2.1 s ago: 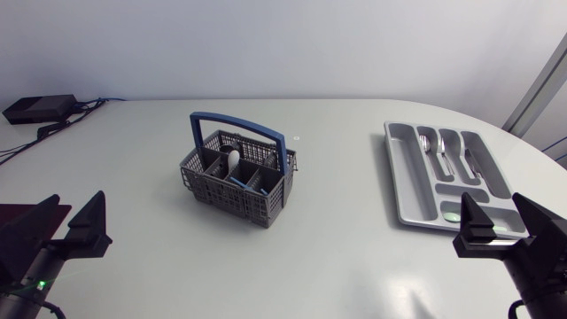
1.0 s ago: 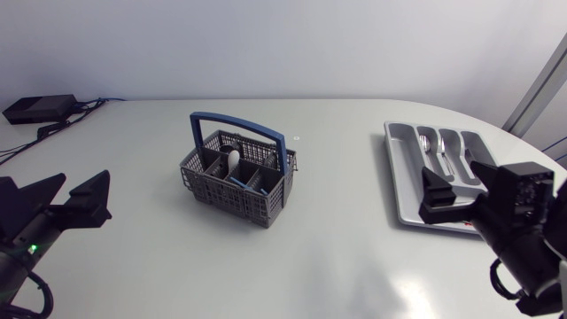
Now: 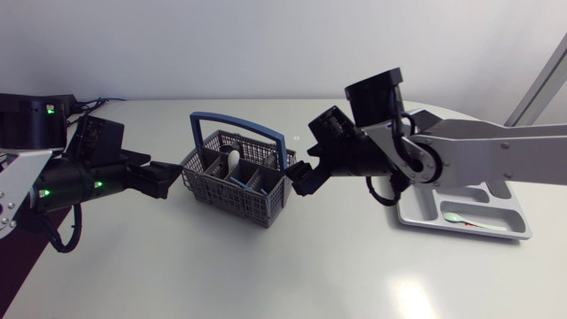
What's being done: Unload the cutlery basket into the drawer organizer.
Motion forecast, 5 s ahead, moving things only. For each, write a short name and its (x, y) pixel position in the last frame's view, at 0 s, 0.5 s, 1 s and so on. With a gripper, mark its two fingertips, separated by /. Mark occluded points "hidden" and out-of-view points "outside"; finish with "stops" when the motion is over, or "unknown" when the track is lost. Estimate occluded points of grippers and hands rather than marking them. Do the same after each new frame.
gray cutlery basket with blue handle: (239, 175) (241, 176) (262, 181) (276, 184) (275, 184) (275, 184) (272, 178) stops
blue straw: (265, 195) (267, 196) (290, 203) (303, 208) (303, 208) (305, 207) (317, 192) stops
blue straw: (246, 188) (248, 188) (271, 195) (284, 199) (284, 199) (284, 198) (298, 186) stops
robot's left gripper: (152, 156)/(186, 169) (159, 152)/(193, 167) (164, 160)/(197, 175) (181, 144)/(207, 154) (201, 155)/(213, 160) (219, 164)/(225, 167) (217, 173)/(222, 177) (195, 151)/(211, 164) (231, 160)/(250, 183) (239, 166)/(257, 190) (243, 169)/(261, 193)
robot's right gripper: (283, 174)/(308, 154) (278, 170)/(286, 162) (311, 180)/(317, 173) (328, 176)/(347, 156) (338, 192)/(342, 188) (324, 198)/(327, 196) (322, 180)/(325, 178) (339, 180)/(357, 164) (320, 202)/(336, 180) (317, 196)/(323, 187) (318, 189)/(320, 186)

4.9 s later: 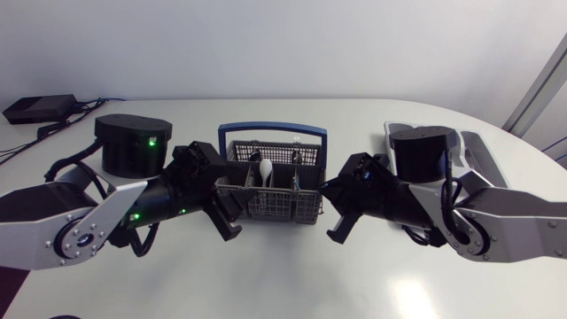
blue straw: (316, 192) (321, 178) (356, 166) (423, 160) (428, 174) (417, 178) (410, 185) stops
blue straw: (297, 186) (297, 186) (297, 186) (297, 186) (297, 186) (297, 186) (297, 186) (297, 186) (298, 183) (293, 147) (307, 161)
robot's left gripper: (243, 168)/(260, 193) (247, 171)/(264, 197) (252, 174)/(269, 200) (261, 173)/(279, 201) (262, 174)/(279, 202) (266, 177)/(282, 205) (280, 172)/(297, 200) (295, 167)/(307, 185) (303, 174)/(304, 175) (297, 133)/(298, 134) (308, 141)/(309, 141)
robot's right gripper: (318, 191)/(320, 188) (318, 174)/(319, 172) (359, 147)/(361, 145) (433, 151)/(434, 151) (431, 158)/(432, 158) (411, 158)/(412, 158) (399, 157)/(413, 157) (395, 165)/(413, 162) (388, 172)/(408, 166) (364, 168)/(385, 150) (316, 197)/(333, 169)

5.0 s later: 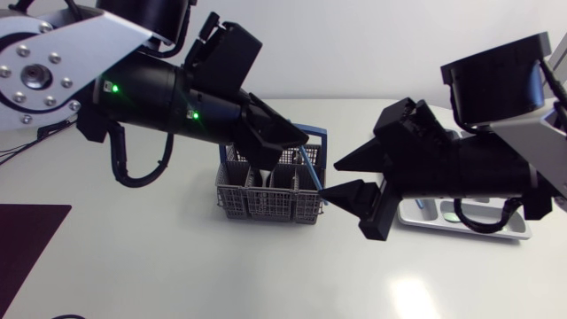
blue straw: (410, 185) (410, 185) (410, 185) (410, 185) (409, 185) (406, 184) (404, 182) (405, 175) stops
blue straw: (307, 161) (311, 167) (331, 167) (383, 160) (419, 162) (415, 172) (411, 180) stops
robot's left gripper: (308, 141)/(309, 141) (309, 145)/(310, 145) (288, 106)/(311, 116) (240, 89)/(267, 100) (240, 142)/(265, 167) (240, 149)/(263, 176) (239, 152)/(261, 179) (248, 157)/(268, 184) (240, 155)/(261, 181) (231, 159)/(252, 185) (229, 160)/(250, 186)
robot's right gripper: (316, 197)/(333, 169) (310, 182)/(315, 175) (314, 194)/(315, 192) (391, 167)/(392, 166) (416, 169)/(418, 169) (407, 178)/(409, 178) (393, 164)/(411, 163) (345, 163)/(365, 155) (293, 176)/(314, 163) (259, 179)/(280, 167) (254, 174)/(275, 163)

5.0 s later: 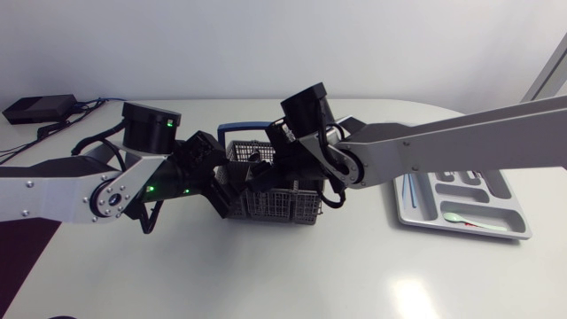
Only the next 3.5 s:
robot's left gripper: (229, 160)/(250, 186) (229, 161)/(250, 187) (229, 162)/(250, 187) (229, 163)/(250, 189) (229, 163)/(250, 189) (229, 163)/(250, 189) (218, 169)/(240, 196) (217, 168)/(239, 196)
robot's right gripper: (254, 174)/(275, 163) (253, 172)/(274, 161) (247, 174)/(267, 163) (244, 182)/(265, 169) (245, 183)/(260, 173) (248, 184)/(255, 179) (244, 178)/(262, 166) (242, 184)/(260, 171)

